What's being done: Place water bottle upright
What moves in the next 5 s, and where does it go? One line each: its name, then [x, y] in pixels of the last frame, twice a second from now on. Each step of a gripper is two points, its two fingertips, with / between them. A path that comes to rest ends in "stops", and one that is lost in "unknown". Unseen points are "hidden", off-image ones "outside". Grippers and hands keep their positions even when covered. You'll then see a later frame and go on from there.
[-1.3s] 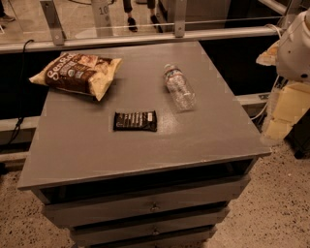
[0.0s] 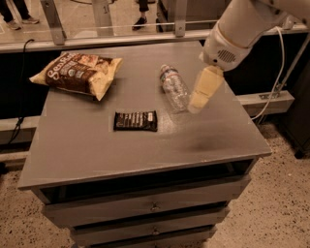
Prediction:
clear plastic water bottle: [175, 89] [179, 88] [176, 89] [177, 89] [180, 89] [178, 88] [183, 86] [189, 73] [195, 59] [195, 54] [194, 55]
robot gripper: [192, 111]/[201, 57] [171, 98]/[189, 55] [156, 91]/[183, 57] [144, 85]/[186, 63] [144, 88]/[183, 71] [152, 86]/[177, 73] [161, 83]/[176, 73] [162, 67]/[177, 57] [164, 49]/[177, 41] [168, 39]/[176, 31] [172, 36]/[178, 27]

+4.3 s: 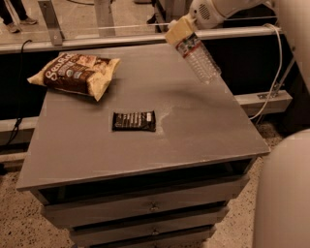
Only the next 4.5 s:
clear plastic water bottle: [195, 54] [194, 54] [195, 60] [195, 69] [197, 73] [199, 74] stops
robot gripper: [167, 40]/[175, 32] [171, 37]/[178, 28] [176, 41]/[182, 30] [182, 49]/[187, 37] [187, 51]/[193, 40] [191, 53]/[197, 41] [192, 56]/[197, 43] [195, 63]/[201, 44] [201, 76]/[210, 41] [206, 85]/[216, 39]

